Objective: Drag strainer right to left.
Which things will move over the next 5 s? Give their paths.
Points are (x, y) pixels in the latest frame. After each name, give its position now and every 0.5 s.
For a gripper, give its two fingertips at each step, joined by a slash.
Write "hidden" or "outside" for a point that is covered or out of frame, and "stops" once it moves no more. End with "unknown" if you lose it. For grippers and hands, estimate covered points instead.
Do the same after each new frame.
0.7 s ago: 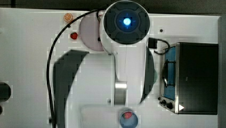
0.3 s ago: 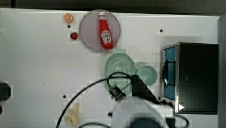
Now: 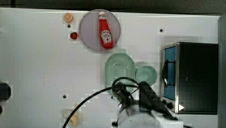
green oval strainer: (120, 74) (120, 74) (120, 74) (119, 74) (117, 73) (111, 73) (101, 75) (91, 76) (82, 76) (71, 75) (60, 74)
gripper: (138, 109)/(122, 87) (128, 93)/(120, 76) (117, 83)/(113, 67) (112, 81)/(109, 67) (109, 83)/(108, 69) (102, 83)/(101, 69) (91, 81)/(89, 67) (82, 85)/(81, 71) (72, 81)/(73, 67) (64, 82)/(65, 68) (51, 80)/(52, 66)

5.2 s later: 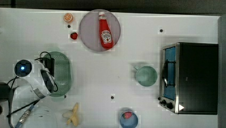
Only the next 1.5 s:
green oval strainer: (57, 74) (53, 74) (50, 73) (47, 73)
gripper: (48, 80)/(49, 66) (43, 81)/(44, 66) (40, 81)/(40, 67) (45, 86)/(44, 71)

